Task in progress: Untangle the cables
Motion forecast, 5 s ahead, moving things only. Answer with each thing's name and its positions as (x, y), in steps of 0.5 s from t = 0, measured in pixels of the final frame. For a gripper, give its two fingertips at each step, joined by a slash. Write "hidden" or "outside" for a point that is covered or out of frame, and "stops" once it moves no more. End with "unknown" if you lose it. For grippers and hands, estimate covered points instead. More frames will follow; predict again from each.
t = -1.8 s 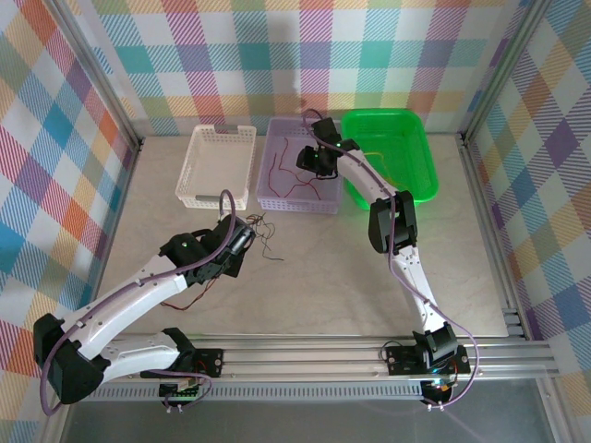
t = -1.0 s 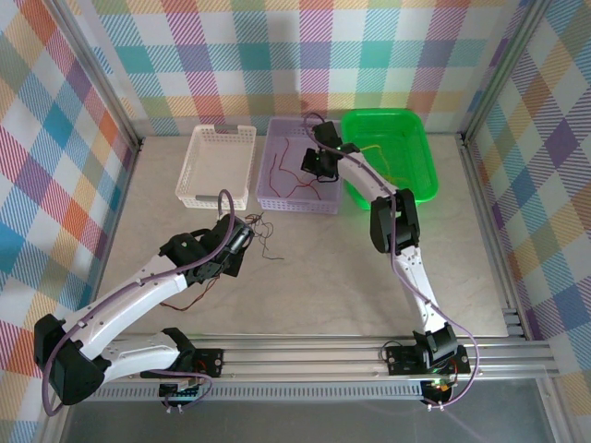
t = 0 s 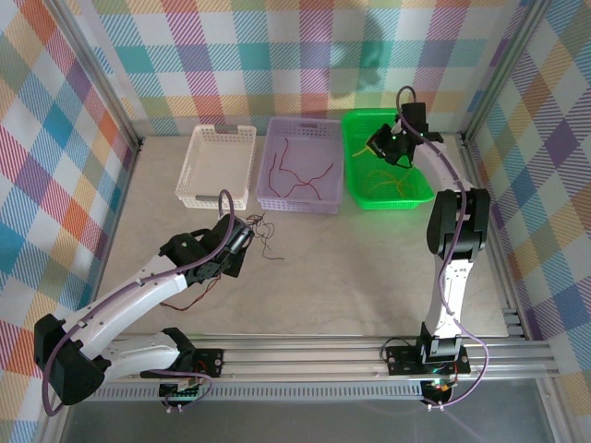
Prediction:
red cable: (217, 272) (218, 272) (218, 272) (219, 272) (220, 273) (231, 270) (258, 260) (269, 257) (272, 256) (272, 257) (272, 261)
black cable: (220, 269) (220, 269) (221, 269) (222, 269) (222, 269) (231, 270) (254, 266) (265, 261) (267, 260) (268, 260) (264, 271)
black cable: (256, 230) (256, 230) (257, 230) (258, 230) (258, 230) (264, 226) (279, 211) (285, 206) (287, 205) (288, 205) (291, 222)
black cable: (262, 235) (263, 235) (264, 235) (264, 235) (265, 236) (272, 231) (289, 215) (294, 206) (294, 206) (295, 207) (298, 224)
robot's left gripper: (226, 252)/(227, 253) (227, 253)/(227, 253) (227, 253)/(228, 253) (228, 253)/(229, 254) (228, 254)/(229, 254) (237, 253)/(238, 253) (268, 239)/(269, 239) (284, 232)/(284, 232) stops
robot's right gripper: (367, 145)/(367, 146) (362, 158)/(362, 158) (361, 158)/(362, 159) (359, 147)/(367, 158) (360, 131)/(370, 143) (332, 136)/(343, 145) (301, 235)/(309, 234) (278, 267)/(284, 260) (280, 260)/(287, 254) (280, 256)/(286, 250) (280, 253)/(281, 253)

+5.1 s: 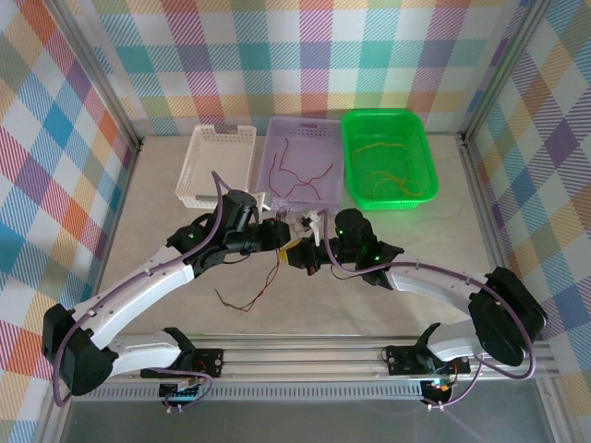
red cable: (272, 263) (272, 273) (276, 273) (285, 273) (287, 275) (295, 239) (300, 174) (292, 148) (291, 156) (298, 160) (305, 164)
black cable: (262, 275) (259, 291) (259, 296) (261, 300) (260, 306) (265, 308) stops
black cable: (292, 227) (294, 240) (291, 239) (294, 245) (291, 252) (298, 253) stops
black cable: (298, 230) (297, 243) (295, 242) (296, 248) (293, 257) stops
robot's left gripper: (284, 233)/(289, 232) (272, 234)/(286, 232) (265, 268)/(278, 267) (271, 270)/(284, 269) (283, 265)/(296, 265) (282, 265)/(293, 266) (265, 260)/(278, 261) (254, 262)/(268, 262) stops
robot's right gripper: (281, 253)/(281, 253) (283, 250)/(283, 249) (289, 245)/(289, 245) (292, 251)/(292, 251) (291, 256)/(291, 255) (296, 236)/(296, 236) (317, 133)/(317, 132) (295, 114)/(296, 114) (300, 140)/(300, 140) (306, 157)/(311, 160) (307, 122)/(323, 130)

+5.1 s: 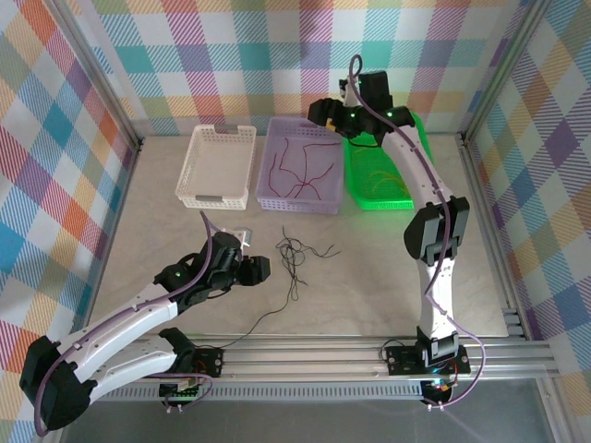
black cable: (267, 309) (267, 309) (267, 309) (267, 309) (267, 309) (266, 309) (265, 309) (264, 292) (264, 263) (263, 234) (220, 205)
black cable: (300, 254) (300, 254) (300, 254) (300, 254) (299, 254) (297, 254) (294, 255) (301, 250) (315, 243) (329, 236) (329, 242)
black cable: (294, 258) (294, 258) (294, 258) (294, 258) (294, 258) (292, 259) (290, 259) (298, 254) (314, 245) (330, 235) (345, 242)
robot's left gripper: (253, 265)/(267, 265) (254, 266)/(269, 266) (270, 267)/(284, 267) (285, 266)/(294, 266) (280, 269)/(293, 269) (286, 267)/(287, 267) (288, 255)/(288, 255) (284, 255)/(284, 255) (270, 248)/(270, 248) (231, 224)/(231, 224) (162, 177)/(163, 177)
robot's right gripper: (308, 117)/(326, 125) (315, 148)/(335, 156) (307, 245)/(324, 246) (313, 251)/(330, 250) (315, 253)/(331, 252) (312, 253)/(328, 253) (296, 260)/(307, 263) (282, 260)/(289, 263) (292, 264)/(292, 264) (316, 242)/(316, 242) (358, 252)/(358, 252)

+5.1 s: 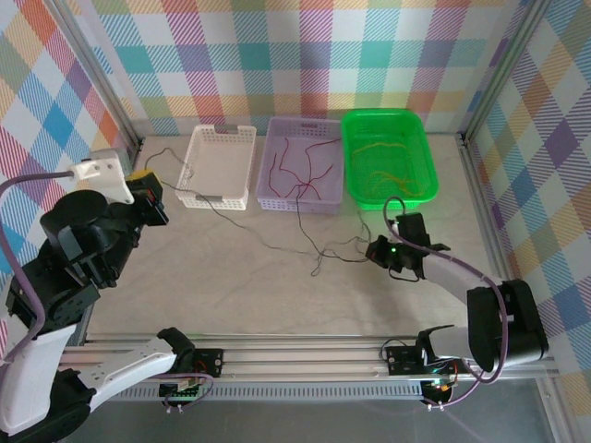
black cable: (205, 199) (146, 164) (207, 141) (207, 126) (203, 115) (234, 157) (231, 169) (227, 180) stops
black cable: (328, 245) (333, 252) (344, 250) (341, 249) (341, 247) (340, 246) (339, 246) (338, 246) (336, 245) (333, 242) (331, 240)
black cable: (348, 246) (368, 253) (378, 254) (367, 250) (364, 247) (362, 245) (359, 244) (356, 244) (354, 243) (349, 238) (344, 236)
robot's left gripper: (153, 171)/(153, 171) (145, 129)/(145, 129) (164, 84)/(164, 84) (186, 48)/(186, 48) (168, 41)/(168, 41) (203, 112)/(203, 112) (214, 139)/(214, 139) (222, 166)/(223, 166) (213, 172)/(228, 167) (227, 174)/(243, 162) (310, 229)/(324, 230)
robot's right gripper: (367, 253)/(368, 253) (388, 255)/(389, 255) (383, 242)/(383, 242) (379, 239)/(379, 240) (375, 237)/(376, 237) (375, 230)/(375, 231) (372, 231)/(372, 231) (368, 229)/(368, 229) (365, 230)/(365, 230) (358, 225)/(359, 225) (352, 221)/(353, 221)

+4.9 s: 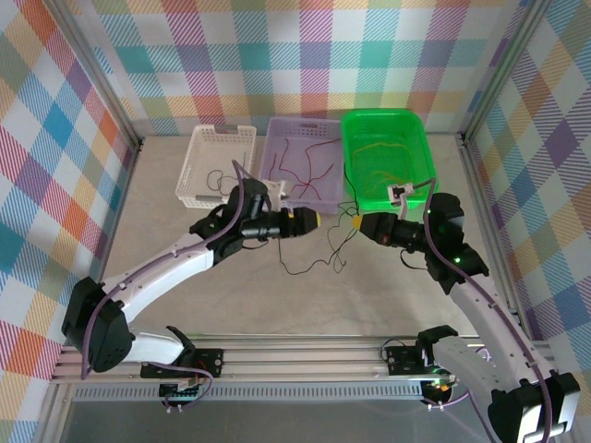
black cable: (331, 240) (331, 240) (330, 238) (329, 237) (326, 237) (319, 248) (307, 235) (301, 231) (300, 237) (292, 236) (275, 224)
black cable: (344, 236) (344, 236) (341, 239) (338, 241) (336, 245) (335, 259) (314, 227) (303, 217) (301, 229) (303, 235) (311, 235)
robot's left gripper: (303, 221)/(318, 219) (325, 268)/(337, 279) (307, 264)/(321, 276) (310, 265)/(323, 276) (317, 272)/(317, 272) (308, 258)/(308, 258) (303, 238)/(303, 238) (301, 232)/(301, 232) (300, 235)/(300, 235) (302, 240)/(302, 240) (296, 238)/(296, 238)
robot's right gripper: (353, 221)/(353, 221) (350, 222)/(351, 222) (349, 224)/(349, 224) (345, 227)/(345, 227) (344, 226)/(344, 227) (342, 240)/(346, 242) (339, 253)/(353, 258) (337, 250)/(350, 248) (321, 247)/(335, 246) (303, 243)/(320, 241) (303, 246)/(310, 246)

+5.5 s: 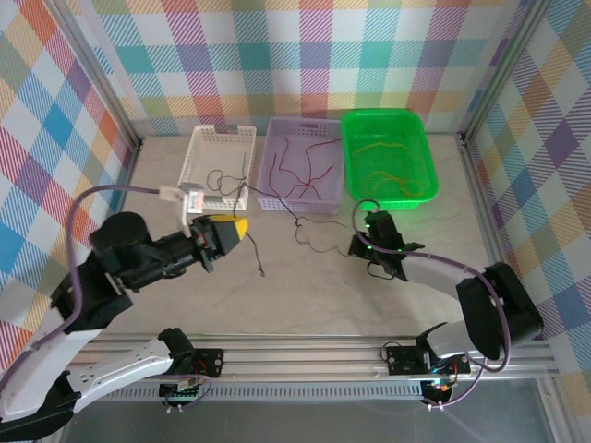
black cable: (259, 211) (175, 189) (211, 178) (220, 161) (229, 144) (234, 141) (237, 149) (239, 153) (242, 156) (245, 161) (248, 166)
black cable: (319, 234) (362, 242) (368, 246) (360, 238) (352, 229) (340, 231) (335, 233) (329, 234) stops
robot's left gripper: (248, 220)/(248, 220) (206, 206)/(206, 206) (224, 181)/(224, 181) (216, 145)/(216, 145) (221, 118)/(221, 118) (229, 123)/(229, 123) (239, 136)/(239, 136) (246, 137)/(246, 137) (249, 138)/(249, 138) (261, 135)/(261, 135) (253, 145)/(253, 145)
robot's right gripper: (355, 242)/(355, 242) (395, 253)/(395, 254) (393, 238)/(393, 238) (387, 212)/(387, 212) (367, 201)/(367, 201) (349, 204)/(349, 204) (342, 206)/(343, 206) (335, 207)/(336, 207) (334, 207)/(334, 207) (330, 207)/(330, 207) (328, 209)/(328, 209)

